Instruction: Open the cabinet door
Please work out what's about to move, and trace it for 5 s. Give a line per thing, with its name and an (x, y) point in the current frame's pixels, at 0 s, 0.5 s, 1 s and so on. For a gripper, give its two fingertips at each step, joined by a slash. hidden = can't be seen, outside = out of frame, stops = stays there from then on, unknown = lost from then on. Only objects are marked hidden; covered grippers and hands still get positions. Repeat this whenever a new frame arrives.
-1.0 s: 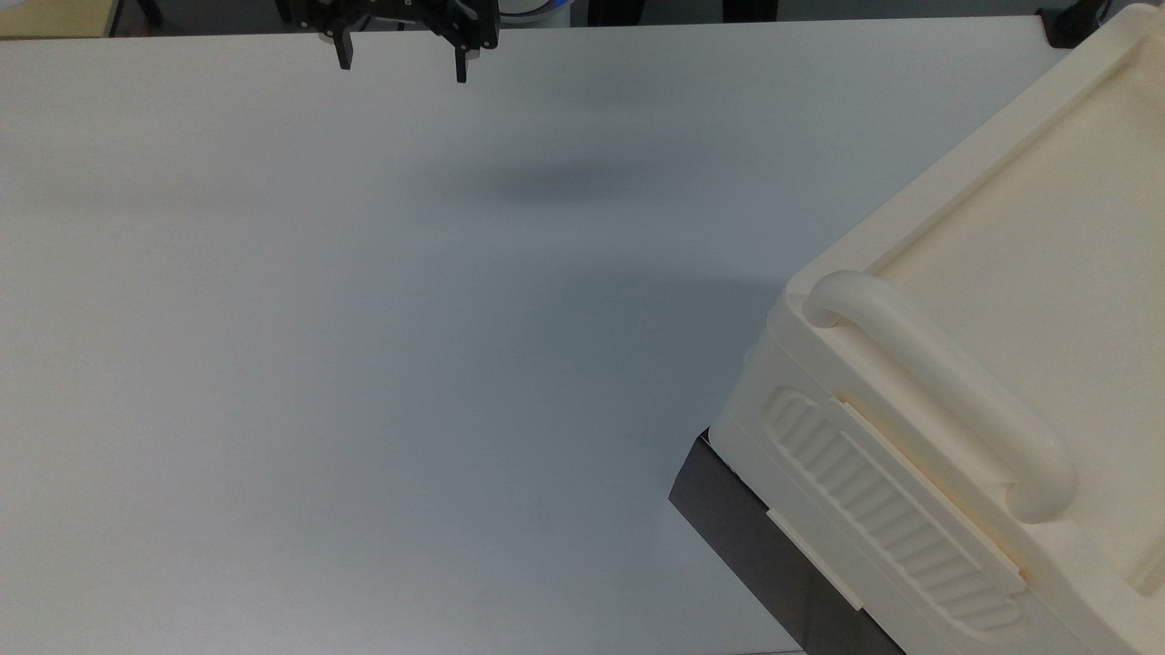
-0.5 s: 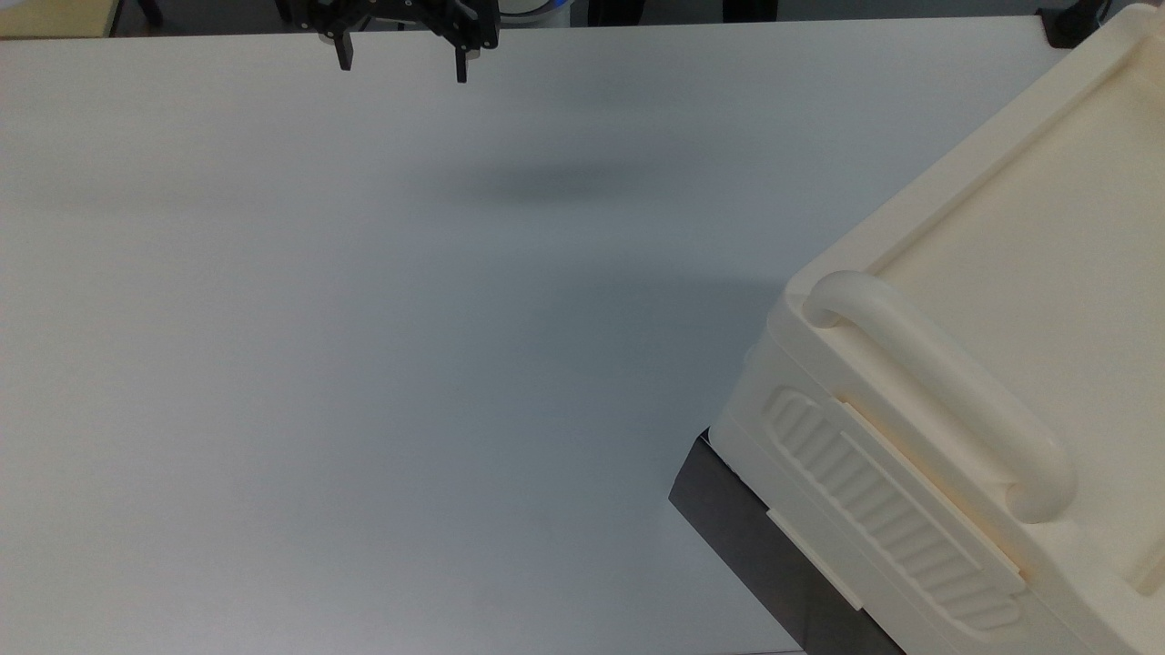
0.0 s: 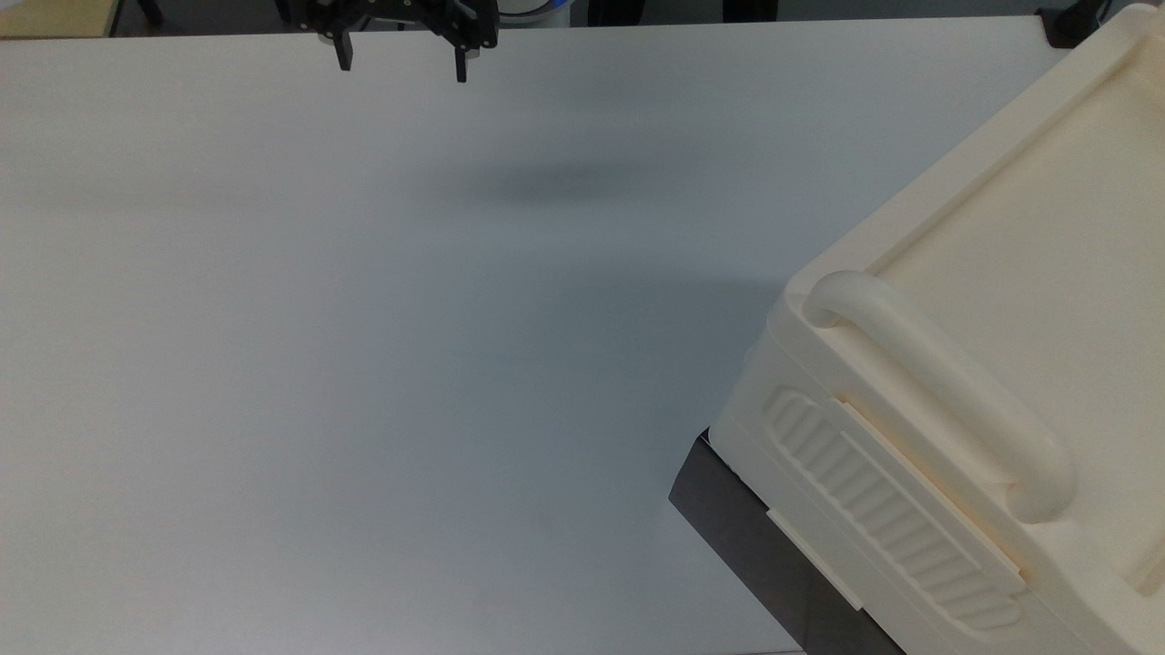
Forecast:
cream cabinet door with copper handle: hidden hidden hidden hidden hidden hidden hidden hidden (885, 196) (819, 180) (795, 175)
gripper: (353, 63)/(459, 74) (458, 57)/(566, 54) (664, 55)/(764, 31) (831, 89)/(925, 53) (908, 152)/(995, 109) (936, 157)/(995, 126) (962, 162)/(1005, 138) (981, 154)/(995, 146) (912, 119)/(933, 108) (733, 38)/(830, 10) outside

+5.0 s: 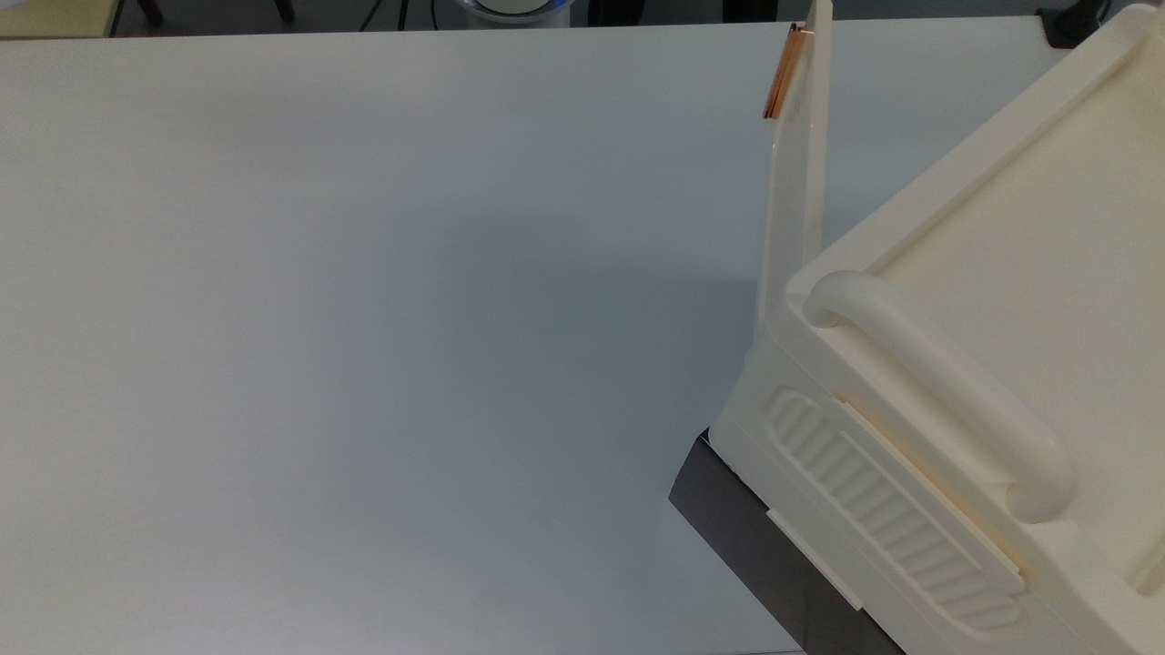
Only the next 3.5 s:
cream cabinet door with copper handle: (794, 175) (789, 175) (777, 176) (692, 205) (633, 237) (635, 235) (645, 224) (635, 235)
gripper: outside outside (833, 56)/(923, 18) (679, 88)/(782, 64) (537, 86)/(645, 77) (487, 95)/(596, 91) (485, 126)/(594, 122) (416, 109)/(524, 113)

